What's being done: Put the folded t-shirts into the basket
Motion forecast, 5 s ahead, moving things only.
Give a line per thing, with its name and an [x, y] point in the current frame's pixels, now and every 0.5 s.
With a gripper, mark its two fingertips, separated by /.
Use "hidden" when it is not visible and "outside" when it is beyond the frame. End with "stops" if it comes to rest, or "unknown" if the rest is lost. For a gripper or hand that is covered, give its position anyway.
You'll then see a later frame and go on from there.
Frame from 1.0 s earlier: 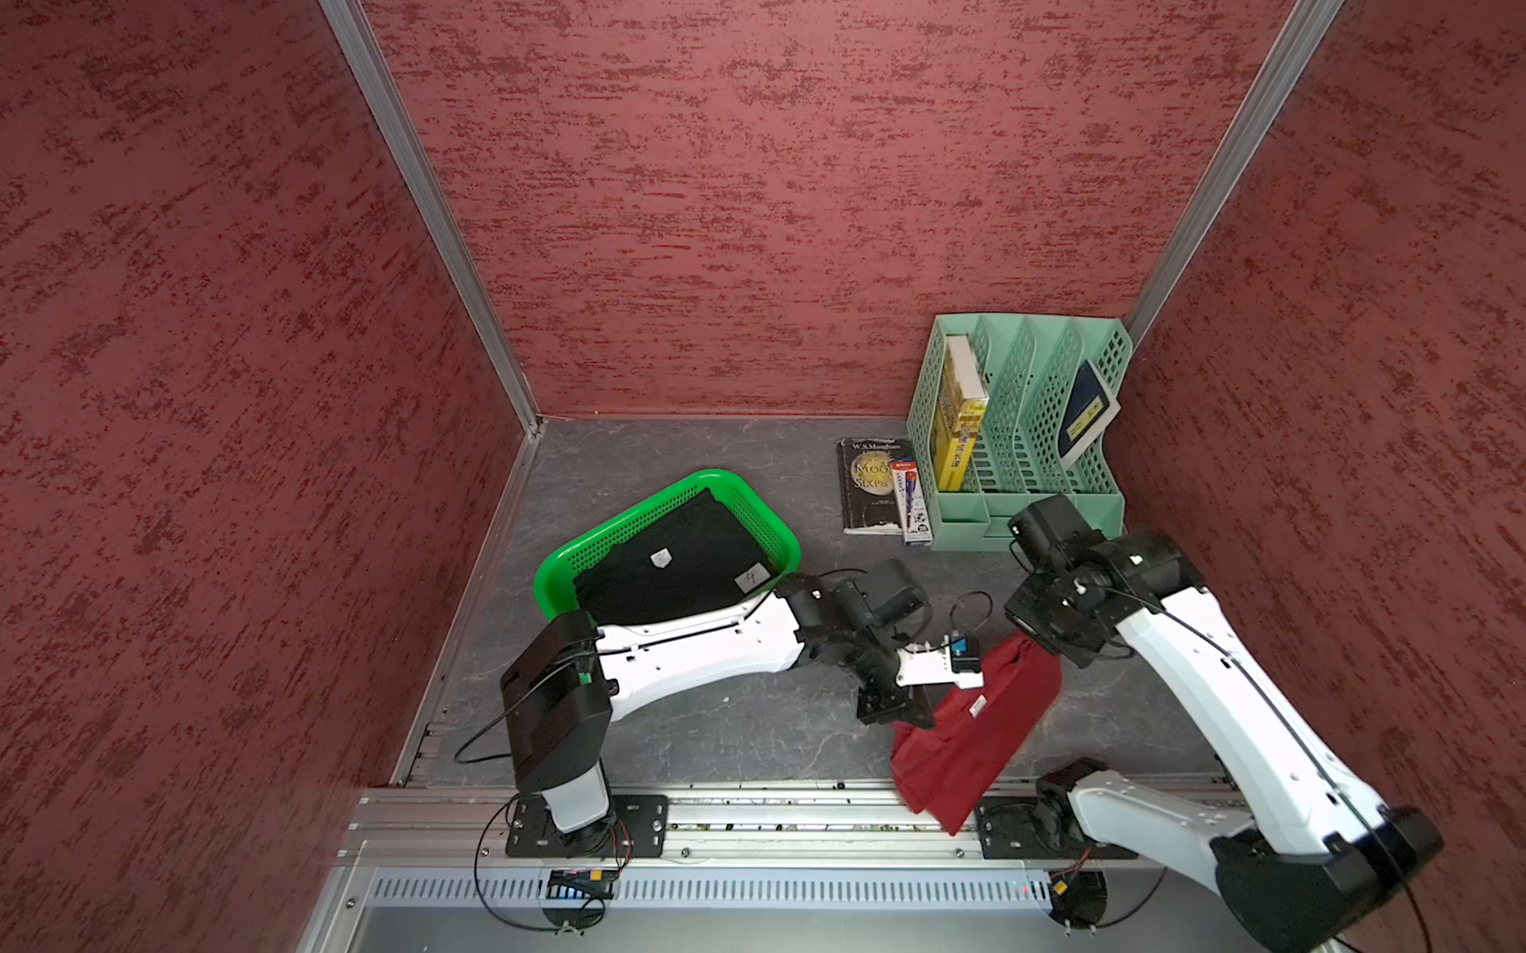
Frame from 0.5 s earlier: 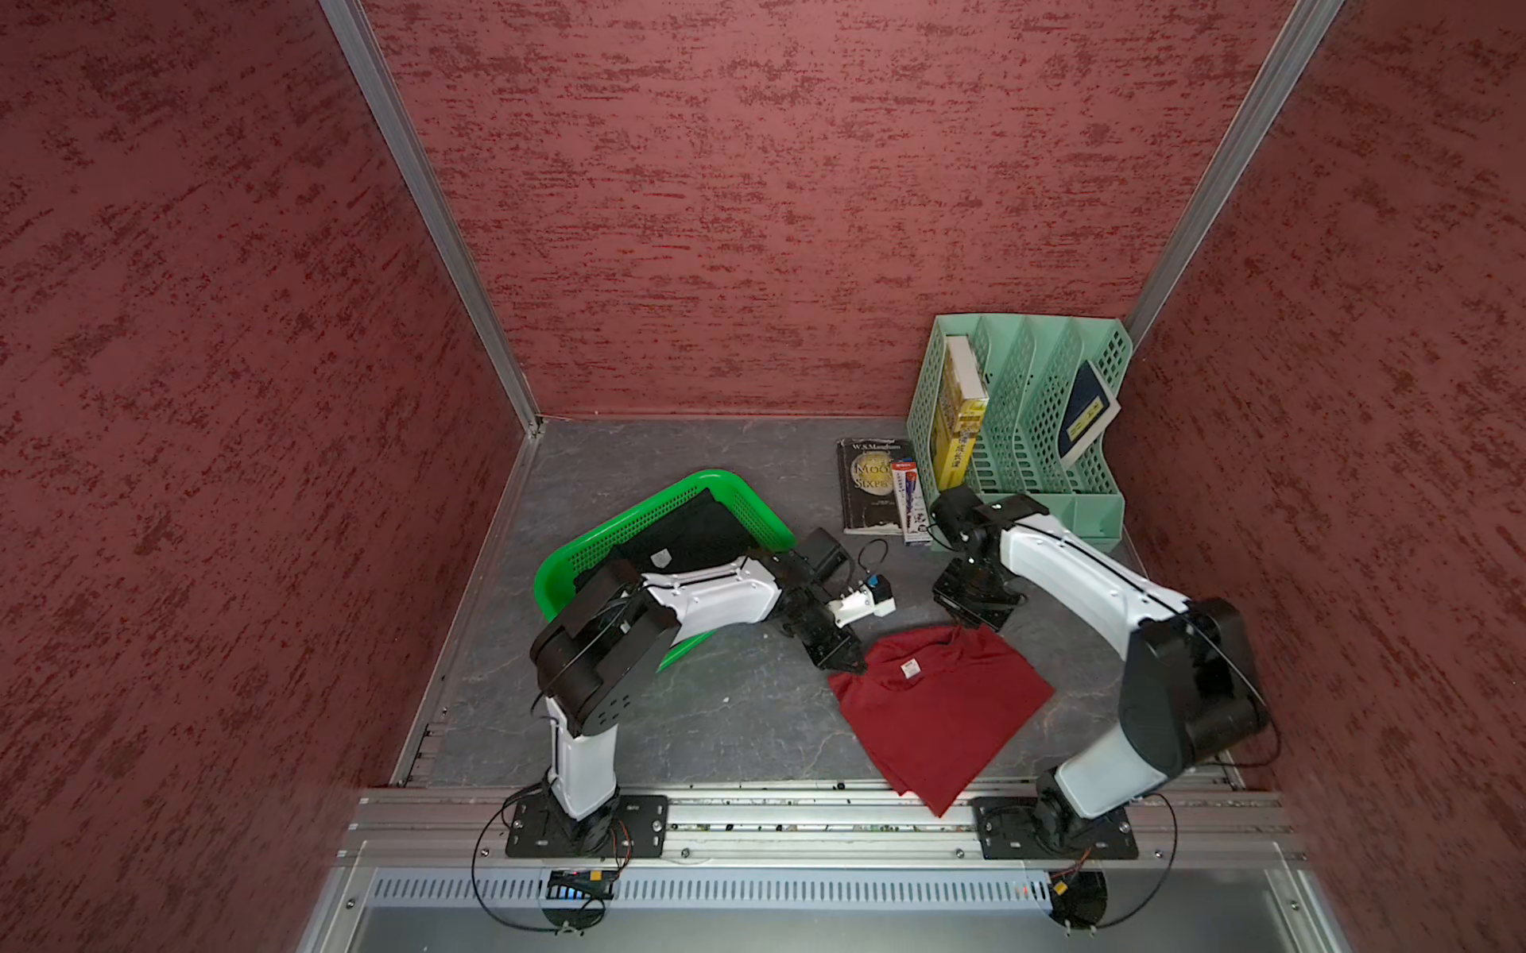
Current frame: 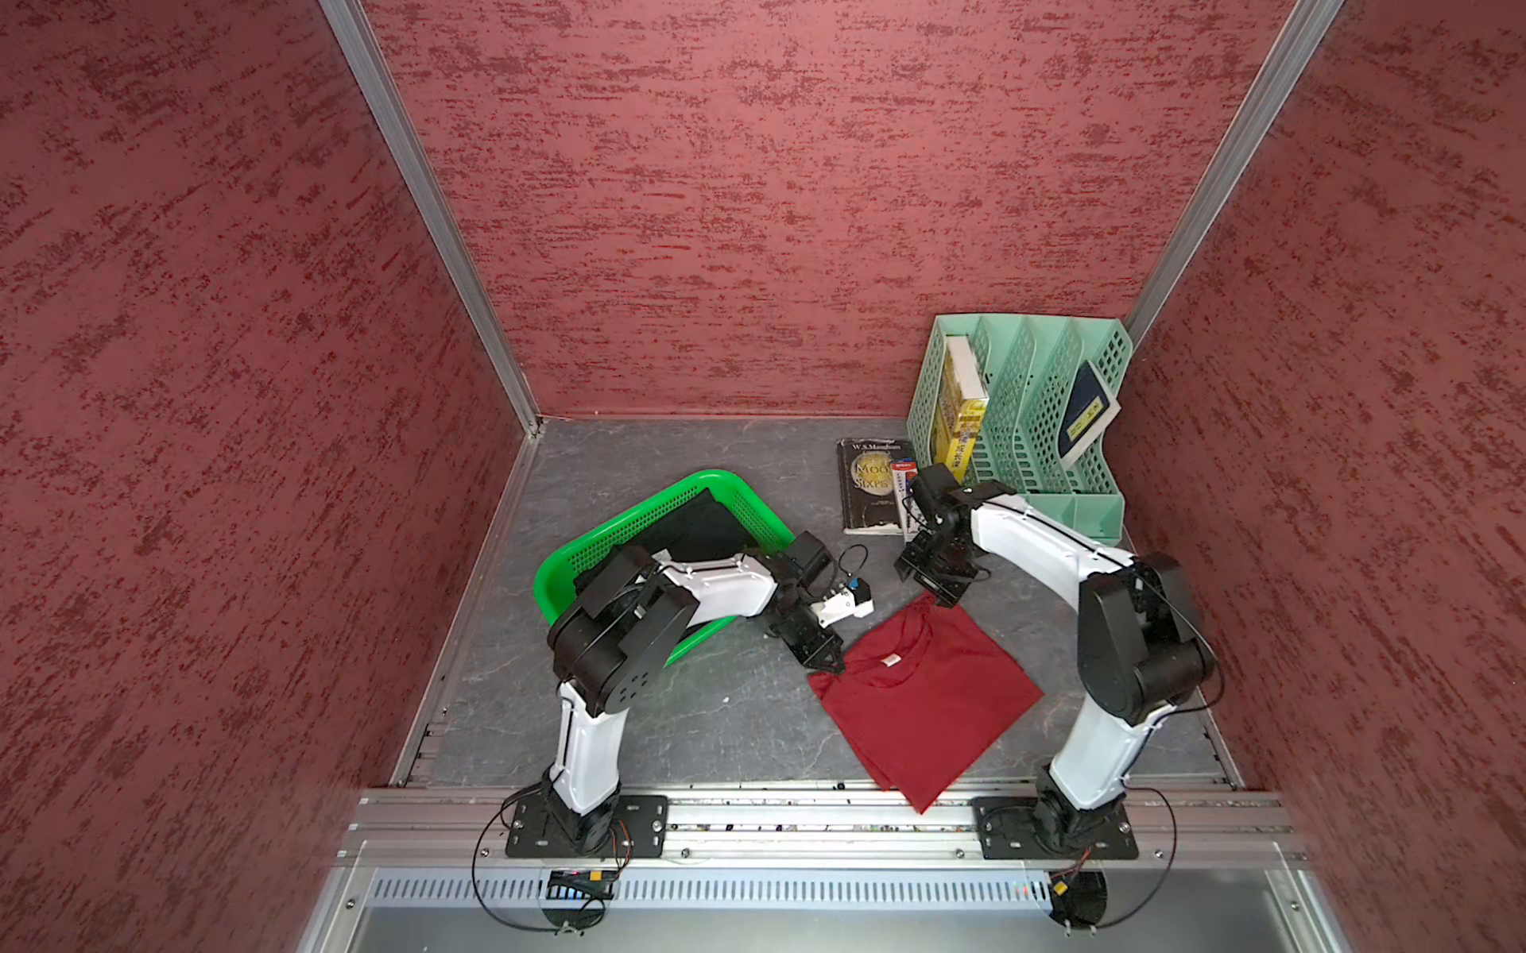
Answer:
red folded t-shirt: [925, 698] [925, 698] [915, 691] [902, 677] [823, 655] [746, 649] [707, 625] [686, 599] [682, 588] [681, 572] [677, 567]
robot's left gripper: [839, 668]/[840, 670] [838, 668]/[839, 670] [839, 663]/[840, 666] [835, 658]/[836, 660] [775, 632]/[776, 635] [681, 623]/[682, 626] [610, 563]/[612, 566] [610, 577]/[612, 579] [608, 565]/[610, 567] [600, 539]/[608, 548] [541, 497]/[596, 529]
robot's right gripper: [905, 579]/[934, 602] [901, 603]/[934, 625] [904, 607]/[922, 617] [908, 590]/[912, 593] [881, 577]/[886, 581] [799, 563]/[802, 567] [721, 526]/[725, 529] [713, 522]/[716, 525] [705, 507]/[712, 517] [701, 494]/[723, 514] [706, 506]/[741, 504]

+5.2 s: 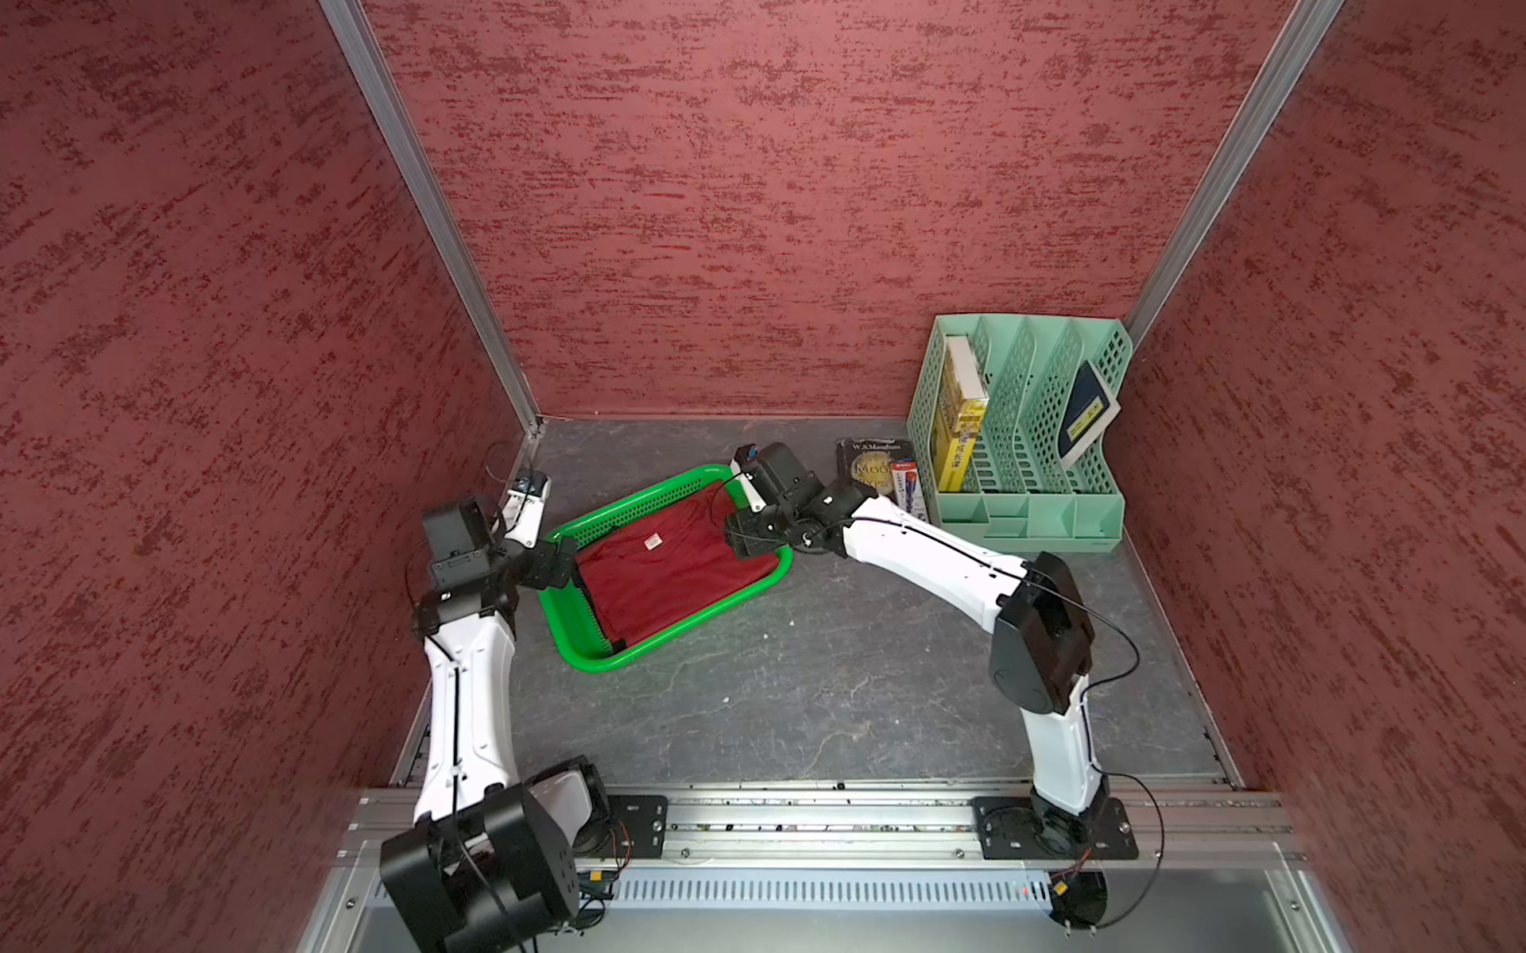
red folded t-shirt: [675, 565] [683, 563] [689, 562] [699, 567] [744, 589] [812, 603] [827, 600] stops
green plastic basket: [665, 567] [672, 566] [677, 565] [687, 570] [733, 589] [803, 597] [820, 593] stops
black folded t-shirt: [672, 567] [679, 566] [684, 565] [694, 570] [740, 590] [809, 601] [825, 598] stops
robot's left gripper: [504, 523]/[569, 541] [496, 595]/[562, 593] [515, 606]/[577, 605] [512, 612]/[575, 607] [527, 575]/[586, 577] [593, 586]/[645, 601] [616, 567]/[670, 582] [633, 556]/[687, 570] [605, 542]/[659, 543] [600, 534]/[654, 533] [599, 532]/[654, 530]
robot's right gripper: [728, 534]/[763, 521] [737, 532]/[767, 518] [764, 556]/[799, 539] [790, 542]/[812, 534] [844, 592]/[854, 591] [927, 649]/[938, 654] [913, 609]/[968, 630] [947, 596]/[1010, 594] [969, 562]/[1028, 562] [976, 523]/[1032, 527] [975, 525]/[1031, 530]

